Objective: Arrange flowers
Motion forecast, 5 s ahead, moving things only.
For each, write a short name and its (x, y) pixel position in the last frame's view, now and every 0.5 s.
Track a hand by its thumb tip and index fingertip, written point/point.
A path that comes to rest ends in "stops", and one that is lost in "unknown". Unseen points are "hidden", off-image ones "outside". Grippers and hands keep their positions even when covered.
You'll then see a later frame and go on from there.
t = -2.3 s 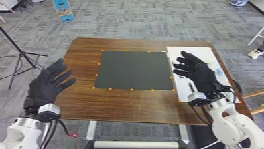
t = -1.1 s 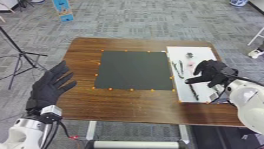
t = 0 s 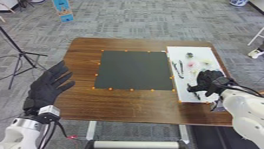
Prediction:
single green sprig: (193, 91) (193, 91) (193, 91) hidden hidden (181, 84) (155, 76) (135, 74) hidden hidden hidden
left hand: (47, 72)/(64, 61) (47, 73)/(64, 62) (47, 73)/(64, 62) (48, 73)/(65, 62) (44, 72)/(61, 61) (39, 72)/(57, 60) (31, 70)/(50, 57) (22, 64)/(44, 51) (23, 54)/(49, 41) (29, 51)/(54, 37) (35, 47)/(60, 33)
right hand: (188, 89)/(198, 82) (190, 92)/(197, 84) (191, 95)/(197, 86) (189, 92)/(190, 86) (187, 90)/(188, 83) (176, 83)/(178, 77) (150, 75)/(152, 68) (127, 74)/(128, 68) (118, 78)/(118, 71) (112, 79)/(112, 72) (107, 80)/(106, 72)

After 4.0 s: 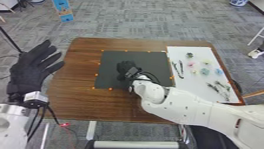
left hand: (23, 54)/(49, 41) (29, 51)/(54, 37) (35, 47)/(60, 33) (42, 44)/(65, 30) (42, 44)/(65, 30) (41, 45)/(65, 31) (38, 48)/(62, 34) (35, 50)/(59, 35) stops
right hand: (118, 78)/(118, 71) (112, 79)/(112, 72) (107, 80)/(106, 72) (102, 82)/(100, 73) (106, 82)/(104, 73) (109, 81)/(108, 73) (108, 80)/(111, 73) (116, 75)/(113, 71) (122, 85)/(119, 83) (122, 88)/(119, 86) (117, 90)/(115, 86)

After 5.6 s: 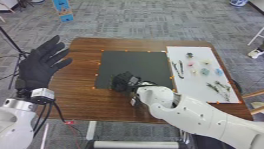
branched leafy sprig: (219, 89) (219, 89) (219, 89) (219, 89) (219, 89) (220, 89) (220, 89) (221, 89) (201, 69) (163, 71) (142, 75)
left hand: (34, 51)/(58, 36) (30, 55)/(54, 40) (31, 57)/(54, 42) (31, 59)/(53, 45) (30, 60)/(53, 46) (30, 61)/(53, 47) (30, 61)/(52, 47) (25, 60)/(49, 45) (23, 60)/(46, 46) stops
right hand: (115, 89)/(113, 85) (138, 81)/(139, 73) (188, 74)/(198, 65) (223, 73)/(239, 67) (225, 93)/(239, 84) (223, 99)/(234, 90) (223, 98)/(230, 90) (221, 96)/(226, 90) (204, 77)/(208, 72) (165, 75)/(168, 70) (143, 78)/(145, 73)

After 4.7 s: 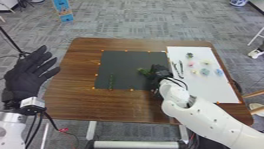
branched leafy sprig: (146, 74) (140, 75) (134, 76) (131, 78) (131, 77) (131, 74) (131, 74) (131, 74) (131, 74) (135, 74) (138, 74)
left hand: (21, 60)/(45, 46) (23, 60)/(47, 46) (25, 60)/(49, 46) (27, 60)/(51, 46) (26, 61)/(50, 47) (24, 62)/(48, 48) (24, 63)/(47, 49) stops
right hand: (148, 77)/(151, 72) (140, 79)/(142, 73) (133, 81)/(135, 74) (127, 83)/(131, 77) (124, 79)/(132, 72) (123, 72)/(135, 65) (136, 66)/(130, 55) (134, 82)/(129, 77) (138, 89)/(130, 85) (142, 89)/(133, 88) (144, 91)/(135, 88)

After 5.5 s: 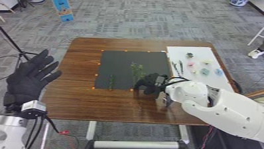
branched leafy sprig: (137, 74) (132, 77) (129, 79) stops
V-shaped dark green sprig: (178, 69) (178, 69) (178, 69) (178, 69) (178, 69) (178, 69) (175, 70) hidden hidden hidden (151, 79)
left hand: (23, 64)/(47, 50) (23, 64)/(47, 50) (23, 64)/(47, 50) (22, 64)/(46, 50) (13, 60)/(41, 47) (1, 54)/(34, 41) (4, 54)/(37, 42) (5, 55)/(37, 43) stops
right hand: (144, 92)/(135, 88) (143, 91)/(135, 84) (140, 86)/(136, 73) (168, 70)/(177, 59) (179, 71)/(190, 62) (174, 76)/(183, 67) (173, 77)/(175, 70) (164, 80)/(165, 73) (156, 84)/(155, 77) (152, 87)/(151, 80) (148, 89)/(146, 82)

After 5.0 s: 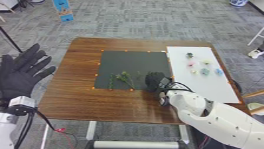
small pale yellow flower: (195, 72) (195, 72) (195, 72) (195, 72) hidden hidden (195, 72) (188, 72) (158, 68) (124, 66) (106, 70)
left hand: (7, 56)/(38, 44) (7, 56)/(39, 44) (7, 56)/(39, 45) (7, 57)/(38, 45) (8, 57)/(39, 46) (8, 58)/(38, 46) (6, 57)/(37, 46) (5, 57)/(36, 45) (2, 55)/(34, 42) (2, 49)/(35, 36) (6, 41)/(39, 29)
right hand: (148, 89)/(146, 82) (149, 84)/(147, 78) (151, 85)/(148, 79) (148, 87)/(150, 77) (159, 70)/(166, 61) (189, 73)/(195, 61) (192, 80)/(197, 71) (187, 75)/(188, 69) (160, 70)/(159, 63) (127, 67)/(125, 61) (109, 71)/(105, 65)

